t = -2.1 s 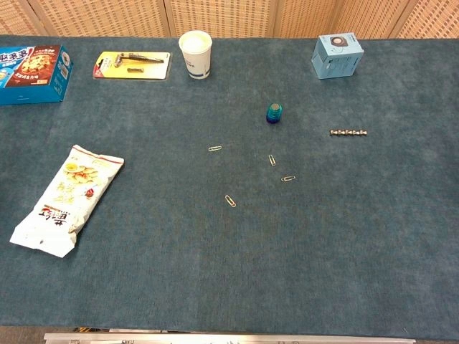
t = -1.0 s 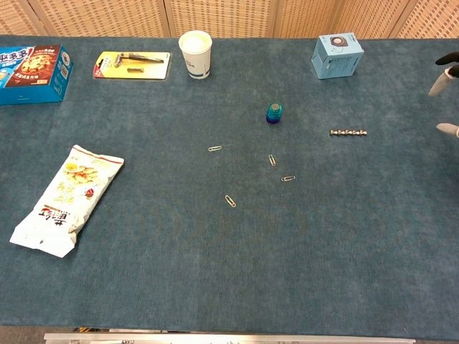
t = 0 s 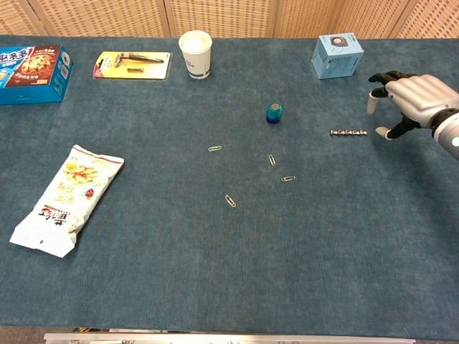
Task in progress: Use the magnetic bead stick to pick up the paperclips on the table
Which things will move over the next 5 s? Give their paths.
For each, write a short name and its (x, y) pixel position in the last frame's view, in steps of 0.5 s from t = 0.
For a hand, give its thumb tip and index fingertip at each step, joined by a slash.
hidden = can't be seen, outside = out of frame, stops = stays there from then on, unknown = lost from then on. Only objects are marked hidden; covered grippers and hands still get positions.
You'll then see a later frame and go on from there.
silver magnetic bead stick: (349, 133) (349, 133) (349, 133) (349, 133) (349, 132) (350, 131) (349, 129) (340, 131) (320, 151) (308, 165) (301, 159)
metal paperclip: (288, 178) (288, 178) (288, 178) (288, 178) (288, 178) (288, 178) (288, 178) (288, 178) (288, 178) (288, 177) (283, 168)
five-fingered robot hand: (378, 130)/(370, 113) (370, 135)/(365, 124) (366, 135)/(361, 123) (362, 138)/(358, 127) (360, 138)/(356, 128) (360, 136)/(357, 129) (361, 131)/(357, 125) (350, 132)/(345, 127) (329, 152)/(324, 146) (316, 166)/(312, 161) (308, 161)/(304, 156)

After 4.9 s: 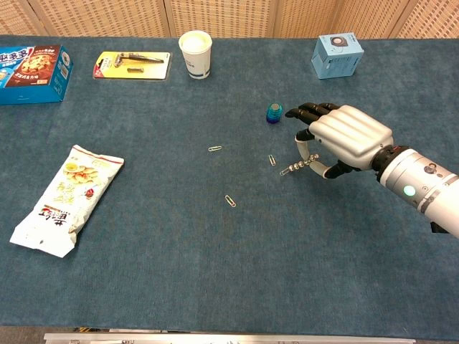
silver magnetic bead stick: (304, 163) (292, 150) (287, 149) (298, 149) (270, 172) (254, 189) (247, 194) (241, 189) (243, 173) (253, 151) (279, 142)
metal paperclip: (285, 171) (274, 159) (269, 158) (280, 158) (252, 182) (238, 200) (232, 204) (226, 200) (227, 183) (238, 161) (262, 153)
metal paperclip: (272, 160) (272, 160) (276, 160) (287, 160) (259, 183) (245, 200) (240, 204) (234, 200) (235, 183) (245, 161) (269, 153)
metal paperclip: (230, 201) (230, 201) (230, 201) (230, 201) (230, 201) (230, 201) (230, 199) (227, 192) (229, 175) (240, 153) (262, 146)
five-fingered robot hand: (311, 164)/(307, 159) (298, 150)/(294, 146) (293, 150)/(289, 145) (305, 150)/(300, 146) (278, 173)/(272, 169) (261, 190)/(256, 186) (254, 195)/(248, 191) (248, 191)/(242, 187) (249, 174)/(244, 170) (258, 153)/(253, 148) (285, 144)/(280, 139)

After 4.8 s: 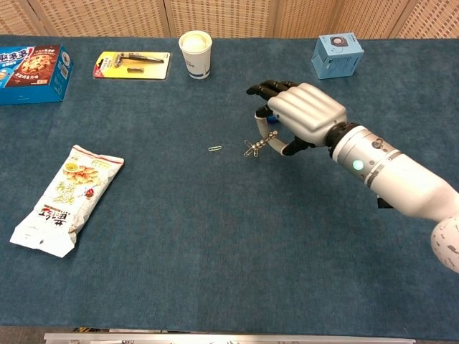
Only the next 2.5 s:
silver magnetic bead stick: (265, 140) (300, 145) (324, 154) (328, 163) stops
metal paperclip: (249, 152) (282, 154) (305, 156) (309, 156) stops
metal paperclip: (256, 152) (289, 154) (310, 155) stops
metal paperclip: (249, 145) (283, 147) (308, 149) (314, 149) stops
five-fingered robot hand: (270, 141)/(265, 137) (306, 147)/(301, 142) (337, 157)/(323, 128) (385, 164)/(359, 96) (433, 161)/(413, 87) outside

